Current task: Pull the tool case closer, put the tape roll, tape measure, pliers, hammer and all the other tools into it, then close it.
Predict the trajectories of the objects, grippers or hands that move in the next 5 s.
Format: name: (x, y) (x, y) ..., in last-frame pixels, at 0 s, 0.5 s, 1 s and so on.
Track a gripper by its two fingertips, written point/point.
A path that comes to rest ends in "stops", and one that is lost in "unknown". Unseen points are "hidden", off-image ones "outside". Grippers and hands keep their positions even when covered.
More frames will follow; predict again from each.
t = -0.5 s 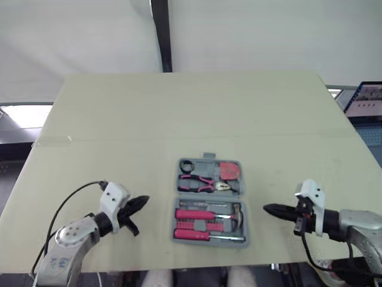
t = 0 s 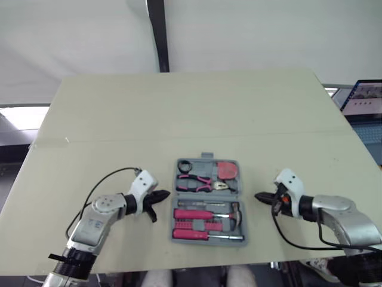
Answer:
grey tool case: (210, 203) (211, 204) (212, 205) (213, 212) (214, 217) stops
left gripper: (169, 192)/(170, 194) (175, 195)/(175, 196) (180, 197)/(180, 199) (181, 204)/(181, 206) (180, 210)/(180, 211) (180, 212)/(180, 214) (179, 218)/(179, 220) (178, 231)/(178, 234) (185, 239)/(185, 241) (196, 243)/(196, 246) (198, 245)/(198, 248)
right gripper: (254, 195)/(254, 197) (247, 197)/(247, 198) (241, 199)/(241, 200) (240, 205)/(240, 207) (241, 210)/(241, 211) (240, 211)/(240, 212) (243, 207)/(243, 208) (250, 196)/(250, 197) (254, 183)/(252, 185) (258, 173)/(248, 179) (236, 177)/(239, 181)

